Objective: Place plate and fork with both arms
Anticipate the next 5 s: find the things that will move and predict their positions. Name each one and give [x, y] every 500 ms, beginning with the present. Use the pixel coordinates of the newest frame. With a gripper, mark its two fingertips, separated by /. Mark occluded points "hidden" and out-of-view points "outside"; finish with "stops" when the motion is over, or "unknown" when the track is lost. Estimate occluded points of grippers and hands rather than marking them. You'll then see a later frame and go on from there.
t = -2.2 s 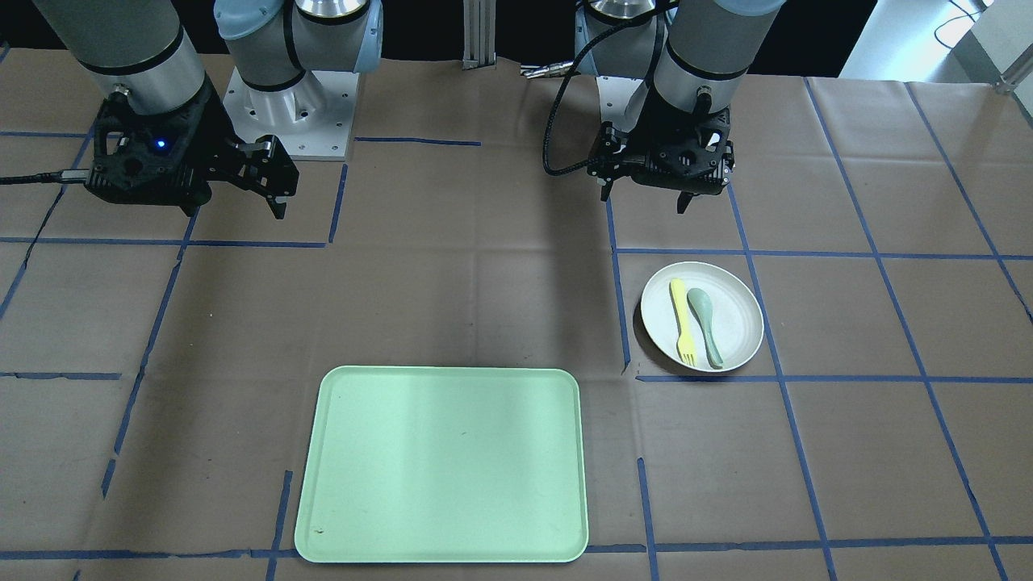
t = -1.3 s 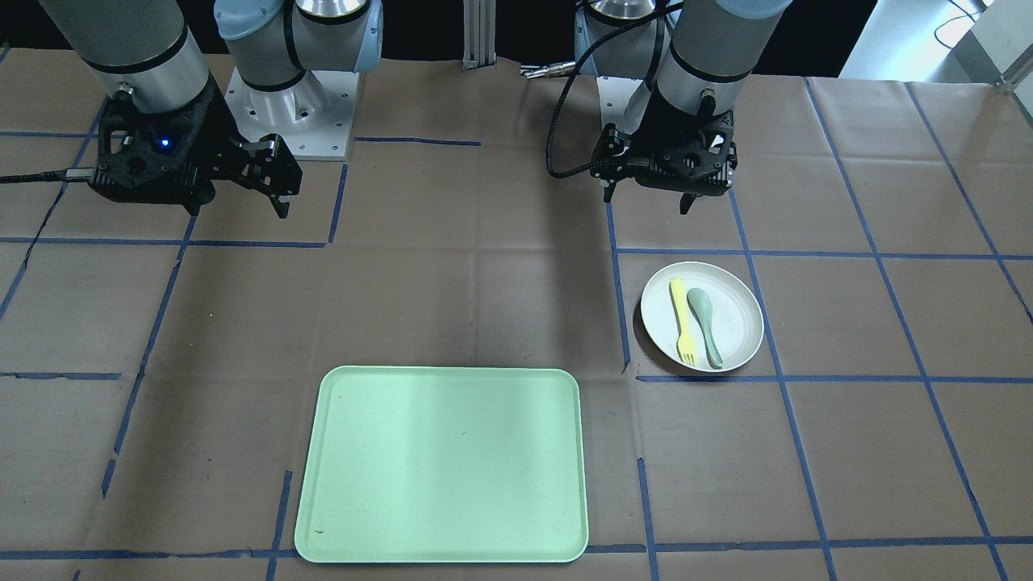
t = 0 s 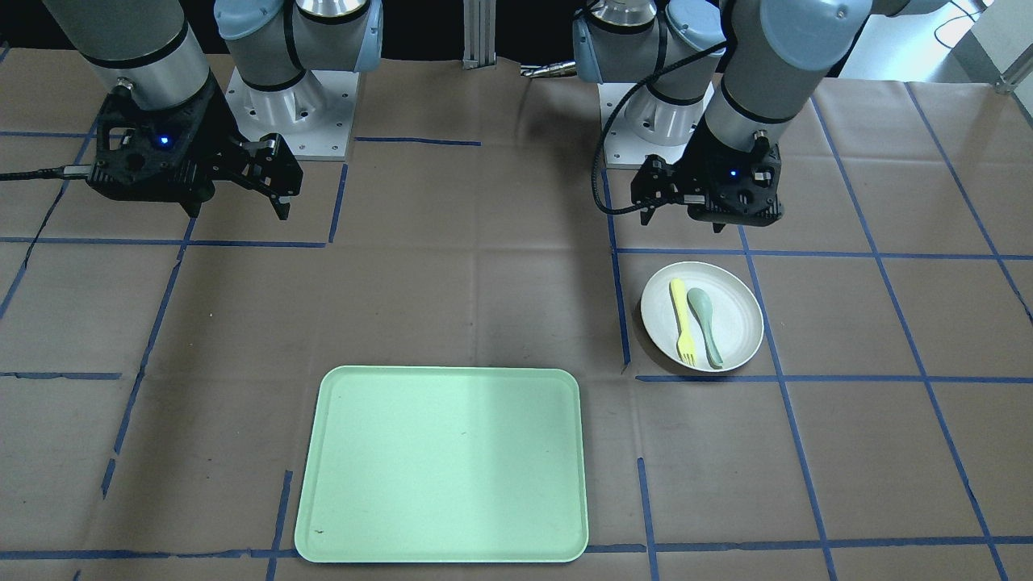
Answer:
white round plate: [702, 316] [702, 316] [702, 316] [702, 316] [702, 316] [702, 316] [700, 318] [698, 320] [667, 341] [609, 380] [550, 419]
yellow plastic fork: [683, 321] [683, 321] [683, 321] [683, 321] [683, 321] [683, 321] [682, 323] [680, 326] [647, 348] [586, 387] [525, 427]
grey-green spoon: [705, 324] [705, 324] [705, 324] [705, 324] [705, 324] [705, 324] [704, 326] [703, 328] [672, 350] [614, 389] [554, 429]
robot's left gripper: [710, 227]/[645, 220] [748, 259]/[692, 256] [775, 319]/[721, 310] [797, 333]/[748, 322] [777, 335]/[737, 324] [768, 333]/[736, 324] [755, 328]/[743, 325] [752, 327]/[749, 326] [755, 327]/[754, 327] [708, 357]/[706, 357] [607, 438]/[605, 437]

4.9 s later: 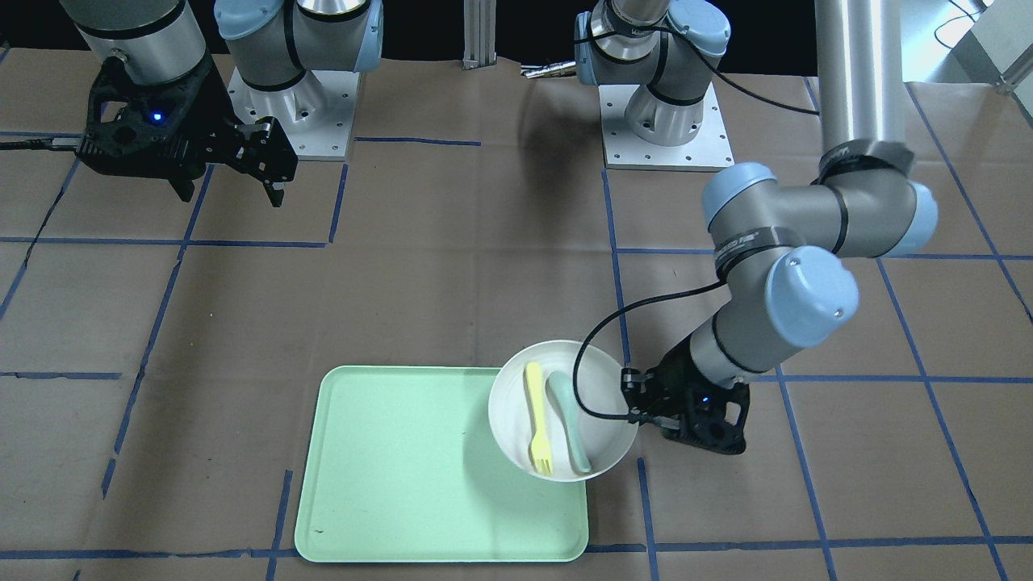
white round plate: [563, 410] [503, 452] [460, 480] [459, 471] [458, 462] [459, 457] stops
yellow plastic fork: [537, 418] [479, 460] [435, 488] [434, 478] [433, 468] [433, 463] stops
grey-green spoon: [568, 420] [505, 462] [460, 490] [458, 481] [457, 472] [458, 467] stops
robot's left gripper: [633, 418]/[631, 417] [549, 482]/[547, 481] [531, 485]/[529, 484] [530, 477]/[528, 476] [529, 473]/[527, 472] [529, 467]/[525, 465] [561, 456]/[510, 438] [627, 337]/[552, 318] [680, 200]/[599, 189] [693, 187]/[619, 178] [704, 202]/[631, 196]
robot's right gripper: [277, 204]/[195, 198] [278, 204]/[195, 198] [278, 204]/[195, 198] [280, 203]/[199, 198] [280, 202]/[199, 196] [278, 202]/[197, 196] [277, 202]/[194, 197] [279, 223]/[197, 218] [287, 260]/[205, 254] [371, 340]/[288, 337] [435, 416]/[359, 416]

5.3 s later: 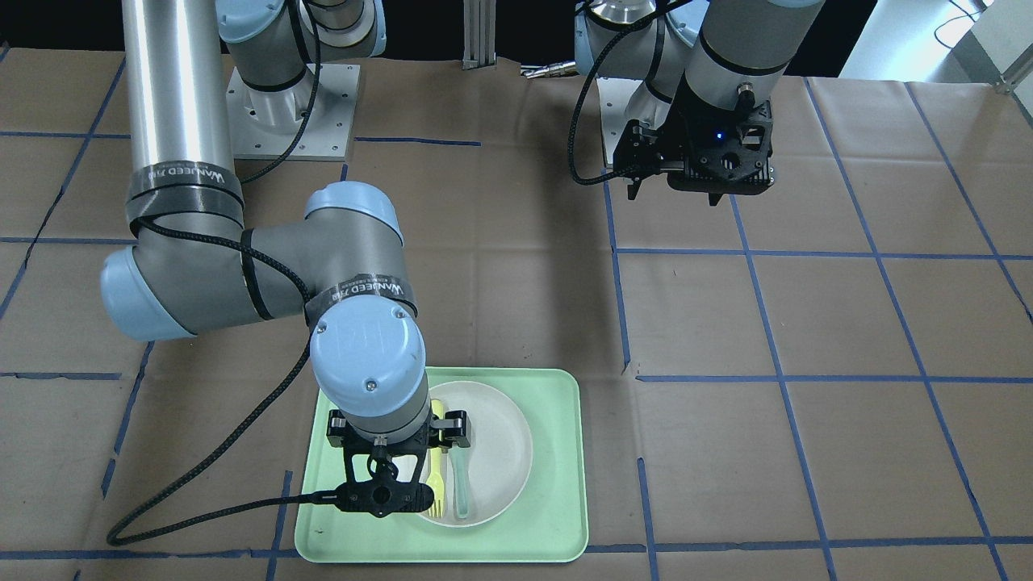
robot's right gripper: [443, 443]/[371, 442] [446, 468]/[394, 467] [454, 456]/[416, 456] [451, 441]/[415, 441] [447, 441]/[413, 441] [446, 441]/[415, 441] [448, 441]/[416, 441] [448, 442]/[417, 442] [443, 444]/[421, 444] stops

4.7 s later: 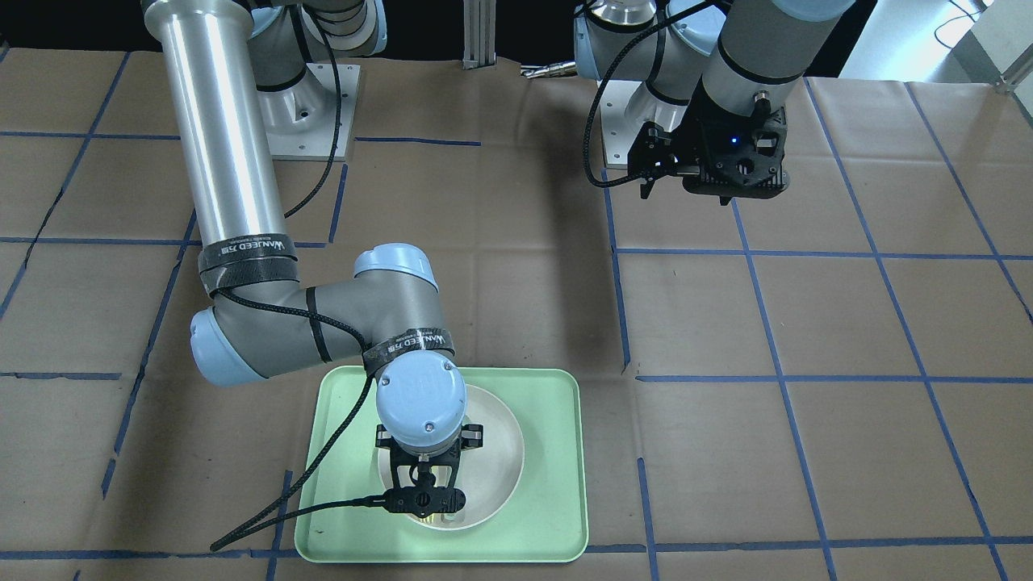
yellow plastic fork: [426, 462] [418, 453] [392, 451] [351, 455] [334, 462] [337, 470] stops
robot's right gripper: [438, 445]/[426, 445] [438, 434]/[425, 434] [400, 433]/[387, 433] [350, 439]/[337, 438] [348, 449]/[336, 448] [351, 452]/[330, 451] [350, 430]/[280, 427] [302, 362]/[223, 361] [281, 285]/[199, 284] [287, 230]/[208, 228] [289, 223]/[211, 220]

